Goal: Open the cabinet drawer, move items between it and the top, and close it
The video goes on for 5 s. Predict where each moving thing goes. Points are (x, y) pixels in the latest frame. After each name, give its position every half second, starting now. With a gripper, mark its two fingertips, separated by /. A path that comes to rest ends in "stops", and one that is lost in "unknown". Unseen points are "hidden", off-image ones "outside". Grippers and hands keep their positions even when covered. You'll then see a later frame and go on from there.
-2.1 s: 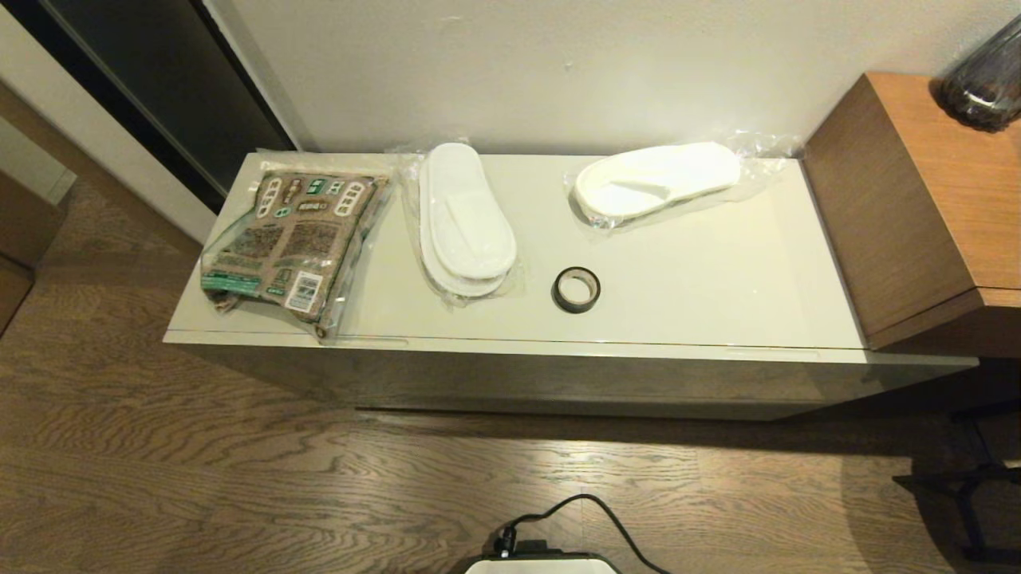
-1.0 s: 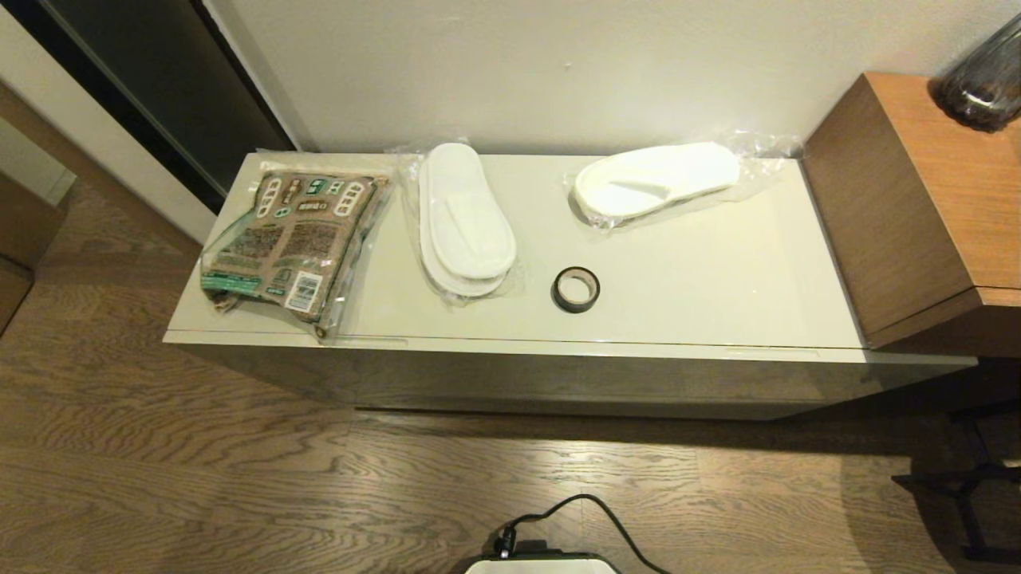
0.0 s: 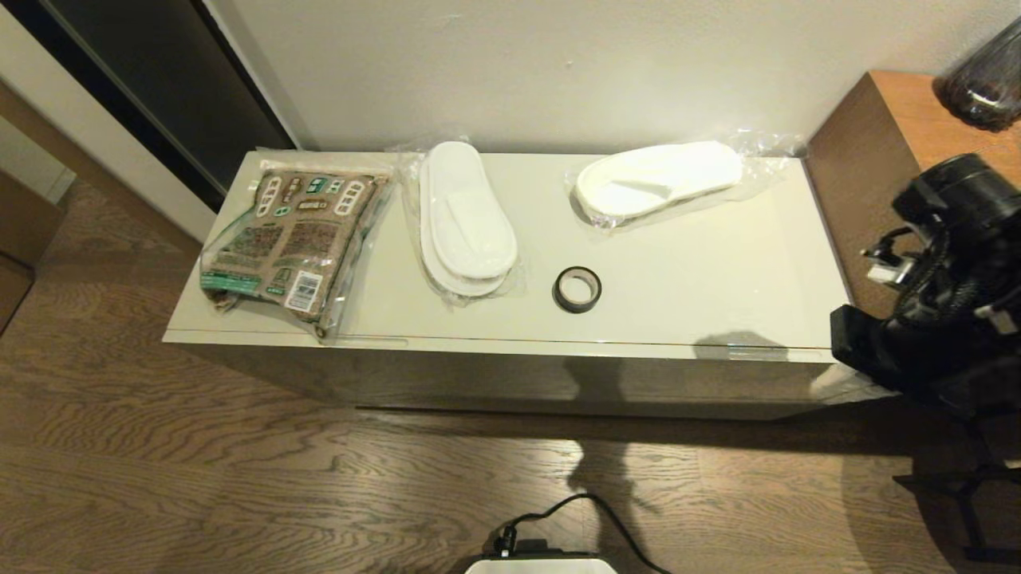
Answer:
glossy cabinet drawer: (562, 373) (562, 373) (562, 373) (562, 373) (562, 373) (562, 373) (562, 373) (562, 384) (562, 407) (562, 420) (562, 429)
robot's right gripper: (806, 387)/(809, 388) (773, 370)/(775, 372) (766, 340)/(768, 341) (754, 346)/(756, 348) (745, 351)/(747, 352) (744, 359)/(746, 360) (744, 362)/(746, 363) (746, 399)/(748, 400) (765, 440)/(767, 441) (823, 453)/(826, 455) (808, 437)/(811, 439)

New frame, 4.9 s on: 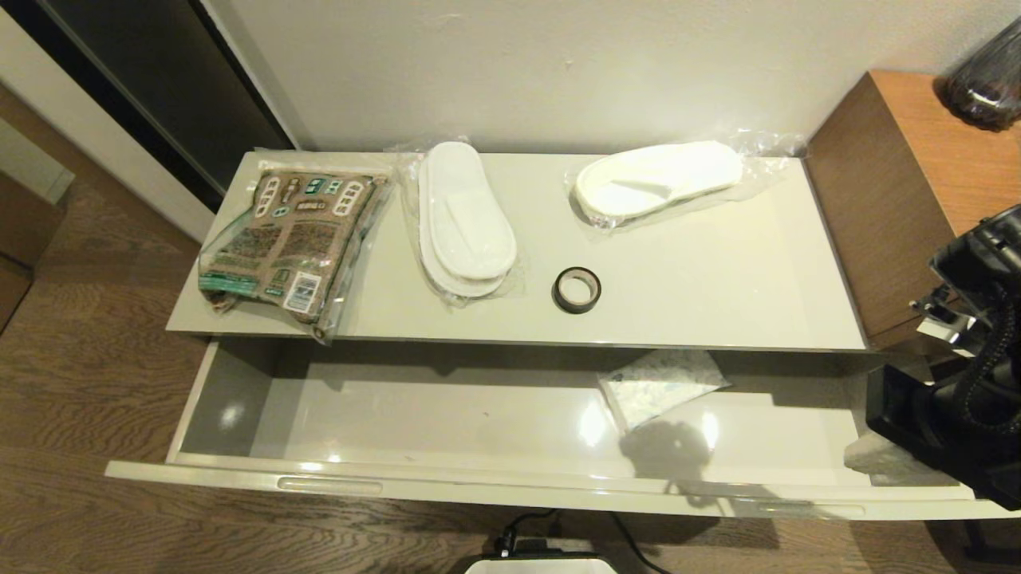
glossy cabinet drawer: (562, 427) (562, 434) (562, 437) (562, 440) (562, 448) stops
robot's right gripper: (838, 458)/(841, 459) (759, 422)/(762, 424) (750, 474)/(752, 476) (741, 494)/(743, 496) (758, 526)/(760, 527) (795, 544)/(798, 546) (920, 536)/(923, 538) outside (968, 287)/(971, 290) (738, 231)/(755, 239) (685, 169)/(741, 178)

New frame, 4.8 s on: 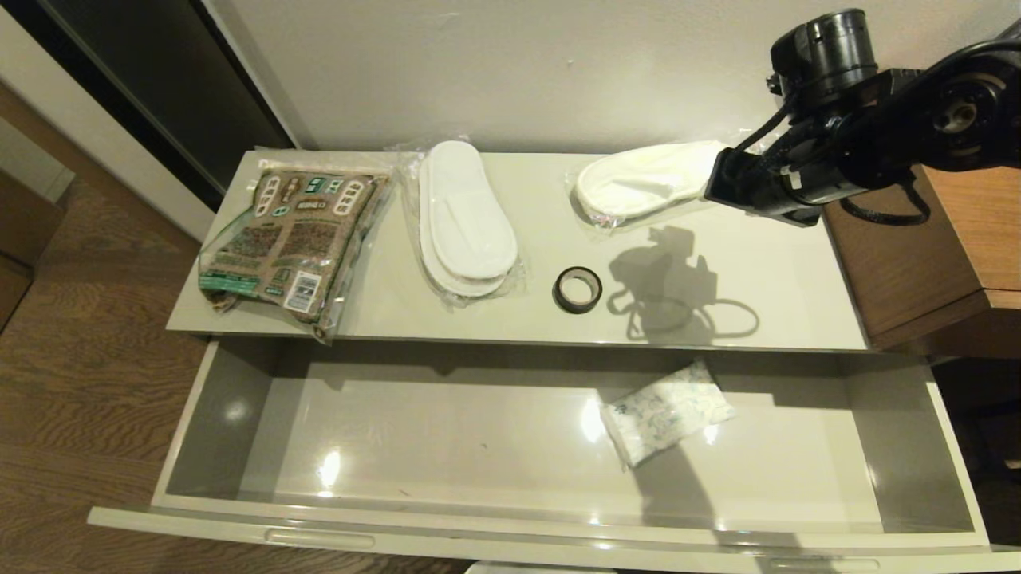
white slippers in plastic wrap: (659, 180) (659, 180) (662, 179) (670, 184) (675, 193) (676, 198) (673, 198) (675, 201) (680, 206) (715, 223) (710, 246)
robot's right gripper: (698, 191)/(742, 204) (647, 162)/(711, 166) (605, 206)/(668, 206) (620, 225)/(683, 225) (665, 238)/(740, 235) (693, 207)/(778, 211) (641, 214)/(710, 229) (621, 245)/(684, 258) (646, 253)/(679, 259) (706, 310)/(708, 310) (760, 293)/(763, 294)

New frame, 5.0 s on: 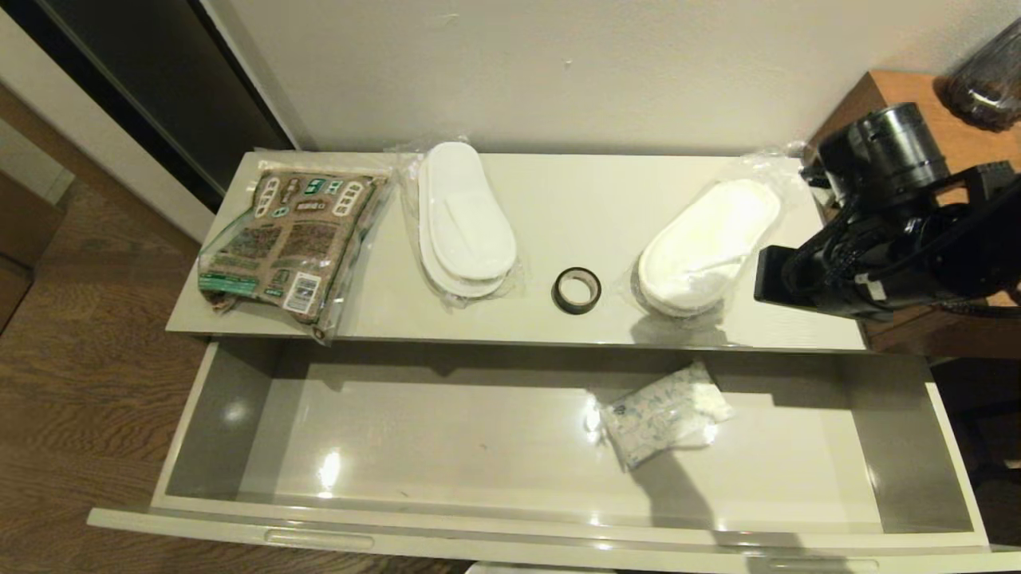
white slippers in plastic wrap: (710, 246) (710, 246) (710, 246) (725, 266) (740, 287) (745, 293) (751, 301) (775, 337) (830, 387) (871, 455) (827, 459)
robot's right gripper: (760, 293)/(763, 294) (695, 239)/(733, 247) (666, 240)/(726, 251) (672, 290)/(737, 295) (685, 328)/(743, 332) (703, 316)/(737, 319) (737, 309)/(739, 309) (771, 332)/(774, 333) (829, 379)/(832, 380) (871, 455)/(874, 456) (841, 490)/(844, 491)

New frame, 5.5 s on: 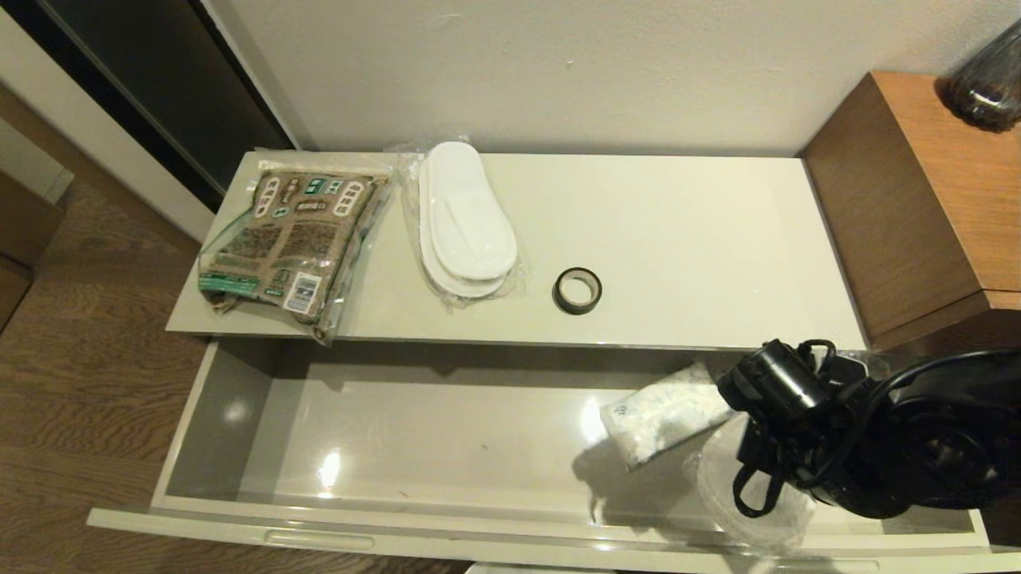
white slippers in plastic wrap: (780, 459) (750, 430) (739, 439) (739, 459) stops
robot's right gripper: (773, 455)/(776, 456) (745, 415)/(747, 416) (727, 414)/(767, 428) (705, 410)/(784, 427) (710, 387)/(789, 391) (669, 315)/(671, 315) (567, 305)/(605, 301) (550, 283)/(610, 281) (534, 285)/(602, 283) (544, 288)/(591, 286) (561, 290)/(606, 288)

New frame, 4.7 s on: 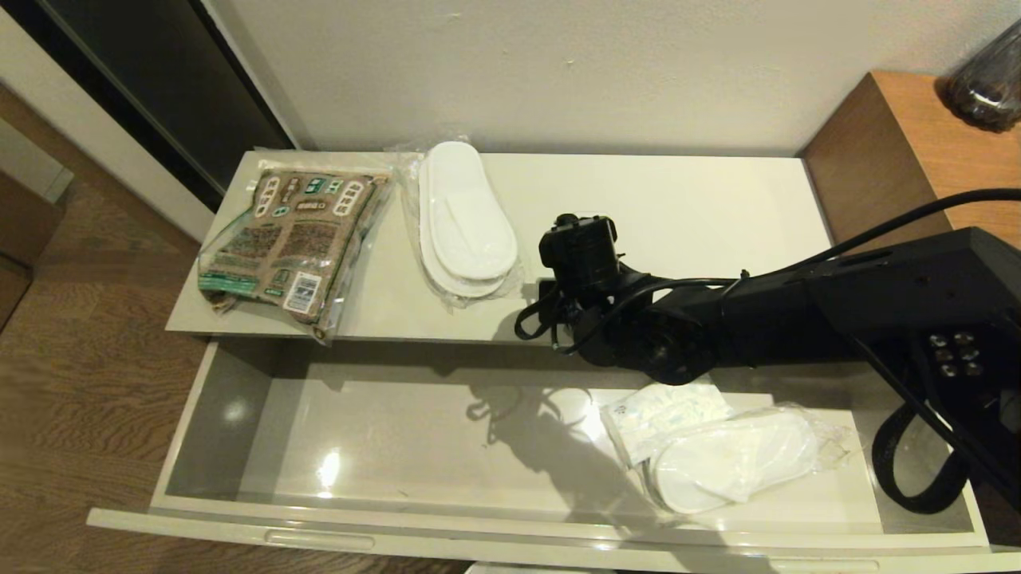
robot's right gripper: (546, 287)/(590, 286) (583, 312)/(630, 307) (697, 423)/(752, 421) (701, 423)/(753, 432) (680, 433)/(727, 442) (672, 432)/(732, 442) (690, 415)/(769, 425) (816, 355)/(871, 352) outside (916, 287)/(916, 287) outside

